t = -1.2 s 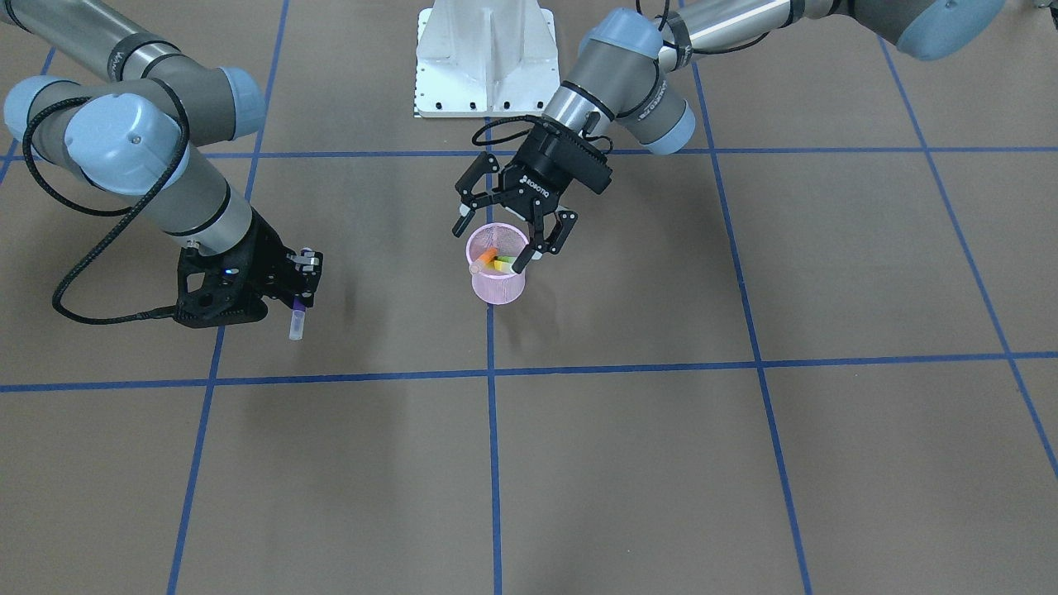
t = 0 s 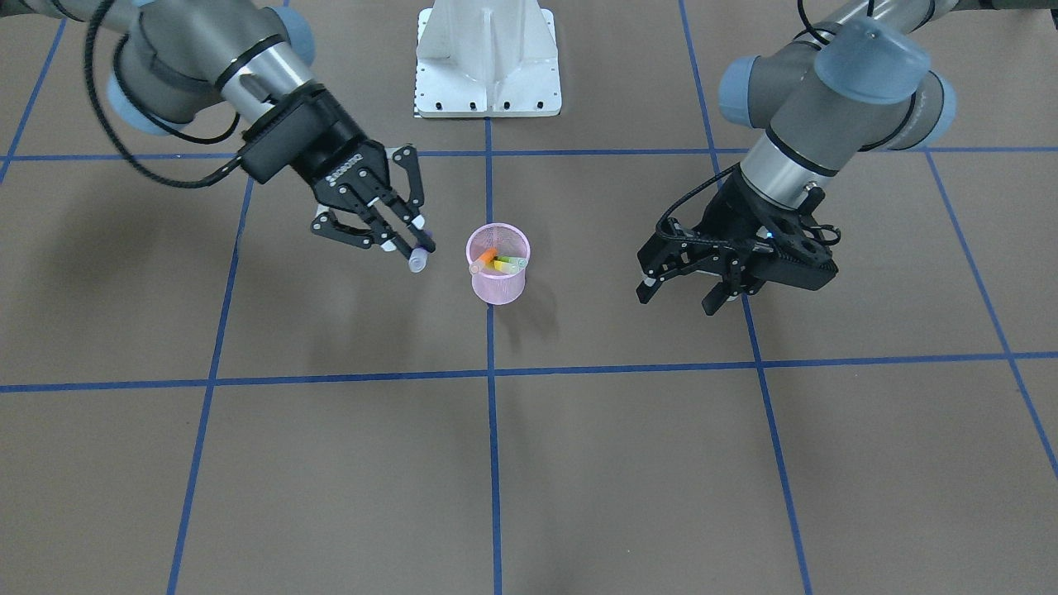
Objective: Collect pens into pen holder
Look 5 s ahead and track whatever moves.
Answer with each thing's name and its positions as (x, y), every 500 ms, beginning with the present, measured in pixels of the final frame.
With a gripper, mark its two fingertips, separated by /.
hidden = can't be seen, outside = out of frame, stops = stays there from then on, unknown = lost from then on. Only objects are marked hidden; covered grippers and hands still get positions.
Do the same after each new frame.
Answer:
purple pen with clear cap: (402, 245) (438, 239) (472, 233) (481, 235) (493, 260) stops
robot's left gripper: (702, 311)/(642, 299) (723, 320)/(662, 309) (728, 326)/(667, 316) (729, 332)/(669, 324) (729, 341)/(671, 332) (730, 341)/(671, 332) (793, 343)/(733, 336) (982, 354)/(902, 351) outside outside outside
robot's right gripper: (435, 251)/(422, 260) (494, 222)/(484, 231) (494, 249)/(484, 257) (501, 253)/(491, 260) (510, 242)/(495, 253) (526, 213)/(481, 245) (514, 168)/(453, 205) (395, 197)/(326, 214) (185, 258)/(108, 263) outside outside

